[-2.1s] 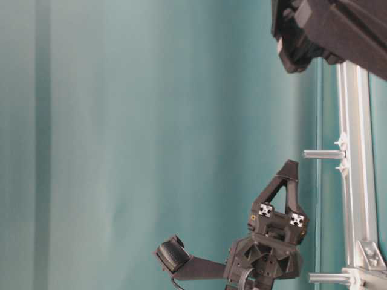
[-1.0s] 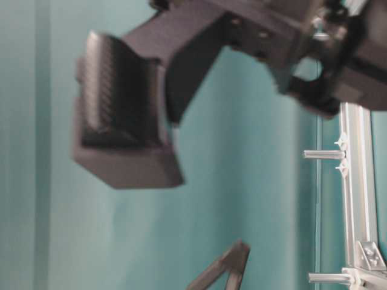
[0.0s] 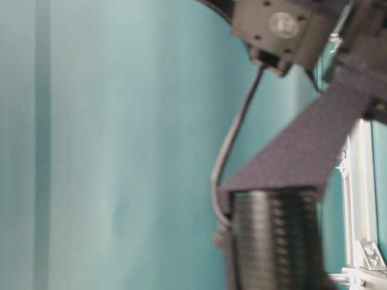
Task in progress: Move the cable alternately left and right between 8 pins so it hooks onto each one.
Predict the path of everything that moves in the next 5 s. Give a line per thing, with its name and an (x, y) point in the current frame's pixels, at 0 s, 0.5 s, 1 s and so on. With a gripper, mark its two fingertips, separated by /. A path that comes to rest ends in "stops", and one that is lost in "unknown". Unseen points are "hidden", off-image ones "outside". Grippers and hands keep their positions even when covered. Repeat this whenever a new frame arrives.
white flat cable: hidden hidden hidden hidden (383, 70) (385, 148) hidden hidden hidden hidden hidden

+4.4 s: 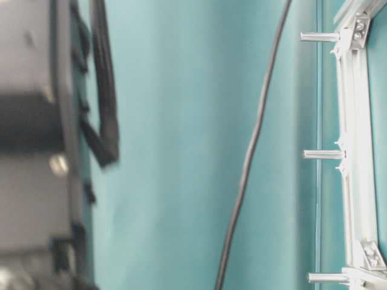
white flat cable: hidden hidden hidden (377, 264) (371, 267) (340, 283) (326, 285) (318, 281) (317, 277) (318, 272) (327, 261)
robot's right gripper: outside outside outside outside (343, 276)/(340, 259) outside/(318, 288) outside (289, 281)/(285, 270) (298, 273)/(294, 261) (292, 264)/(288, 252) (317, 227)/(314, 214)

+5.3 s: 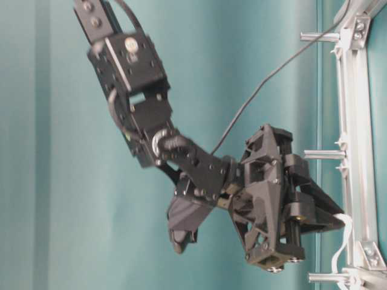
white flat cable: (339, 252) (352, 233) (352, 209) (345, 197) (339, 188) (333, 175) (328, 152) (331, 152) (328, 152) (333, 148) (336, 146)
robot's right gripper: (340, 226)/(338, 212) (362, 225)/(360, 211) (363, 137)/(365, 122) (327, 128)/(336, 114) (313, 106)/(322, 93) (322, 78)/(329, 65) (302, 33)/(306, 19) (285, 29)/(285, 17) (276, 26)/(276, 14) (313, 13)/outside (322, 20)/(329, 7)

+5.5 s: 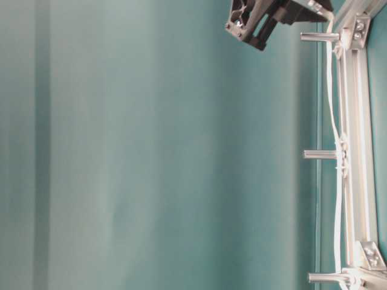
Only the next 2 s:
white flat cable: (337, 145) (338, 150) (338, 180) (339, 190) (339, 190)
robot's right gripper: (323, 17)/(331, 4) (330, 30)/(336, 20) (322, 51)/(352, 5) (302, 73)/(330, 29) (271, 32)/outside

